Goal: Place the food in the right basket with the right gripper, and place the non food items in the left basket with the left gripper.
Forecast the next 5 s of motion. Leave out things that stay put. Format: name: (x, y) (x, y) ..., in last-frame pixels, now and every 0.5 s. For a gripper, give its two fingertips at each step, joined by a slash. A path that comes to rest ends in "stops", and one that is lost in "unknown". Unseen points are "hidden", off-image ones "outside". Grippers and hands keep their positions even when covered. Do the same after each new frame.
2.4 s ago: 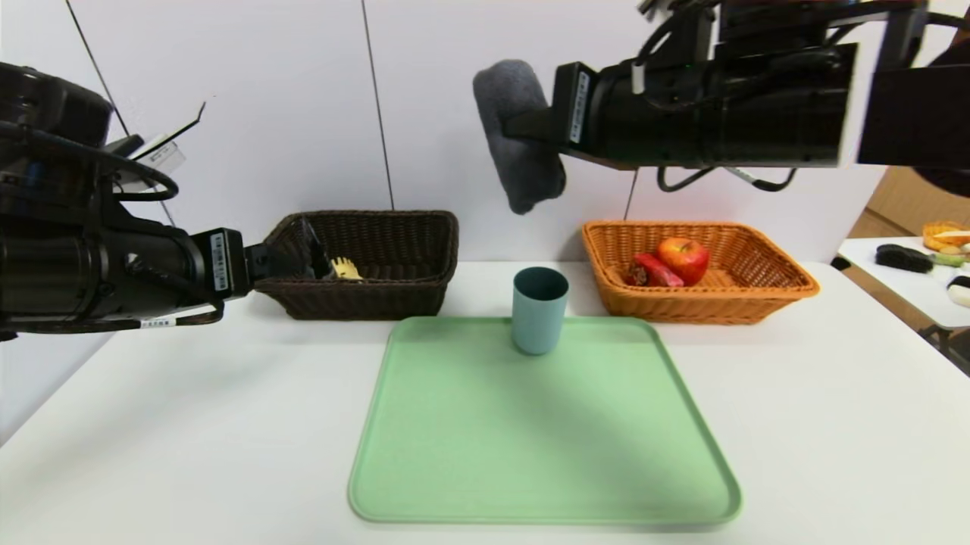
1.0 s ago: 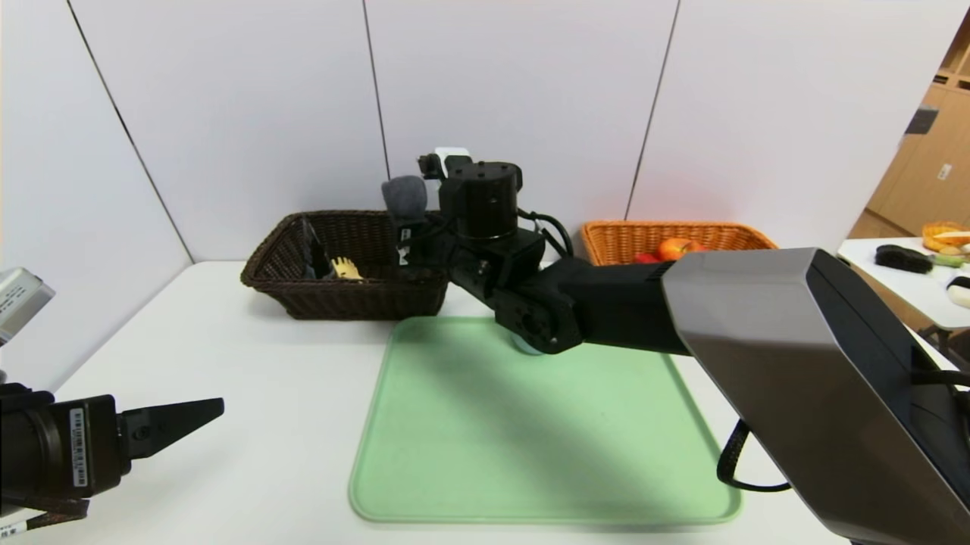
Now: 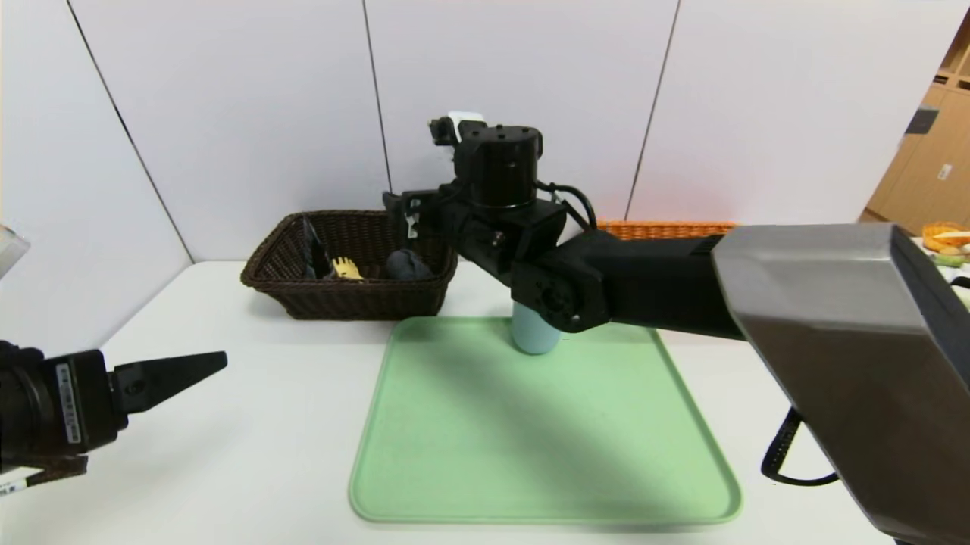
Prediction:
robot's left gripper: (126, 383)/(214, 366) (241, 292)/(327, 291) (405, 290)/(490, 297) (493, 336)/(574, 349) (509, 346)/(587, 359) (518, 329)/(593, 339) (513, 312)/(583, 320) (502, 305)/(567, 309) (500, 298)/(564, 302) (501, 300)/(564, 304) (510, 300)/(554, 303)
robot's right gripper: (392, 197)/(449, 192) (475, 128)/(551, 129) (703, 141)/(791, 145) (842, 172)/(939, 187) (860, 182)/(958, 199) (862, 193)/(959, 210) (864, 200)/(961, 216) (863, 206)/(960, 221) (853, 224)/(948, 235) (850, 234)/(945, 243) (846, 239)/(940, 247)

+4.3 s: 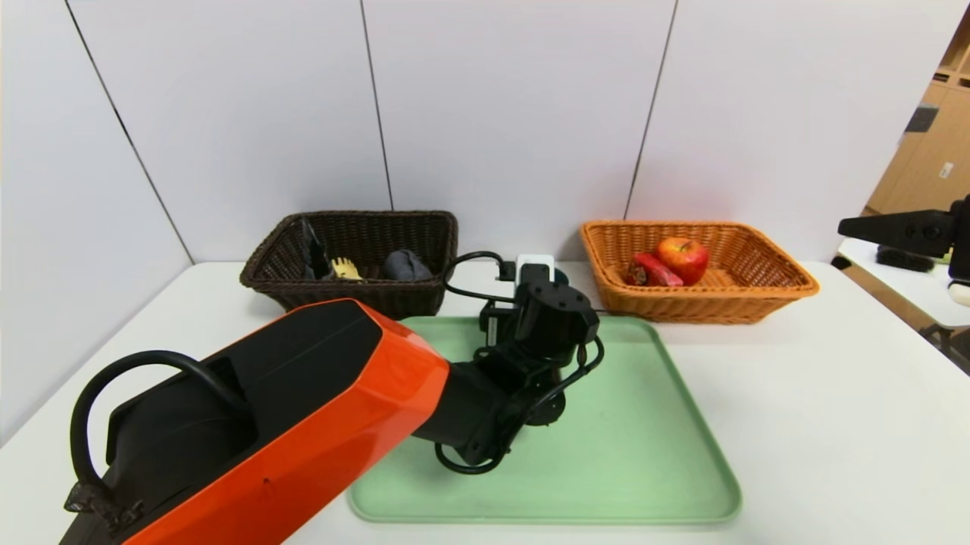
light blue cup: (538, 310) hidden hidden (441, 144) (391, 168) (360, 206) (359, 245) (368, 245) stops
robot's left gripper: (501, 300)/(564, 304) (505, 300)/(560, 303) (511, 295)/(555, 297) (492, 187)/(547, 180) (356, 159)/(404, 148) (331, 211)/(373, 201) (331, 234)/(373, 225) (322, 221)/(376, 209) (242, 141)/(319, 131) outside/(34, 287) outside
robot's right gripper: (852, 230)/(946, 239) (847, 239)/(940, 247) (844, 241)/(937, 249) (832, 248)/(924, 255) (819, 249)/(909, 255) (811, 252)/(900, 257) (807, 255)/(896, 259) (811, 247)/(901, 251) (850, 326)/(939, 298) (943, 367)/outside outside

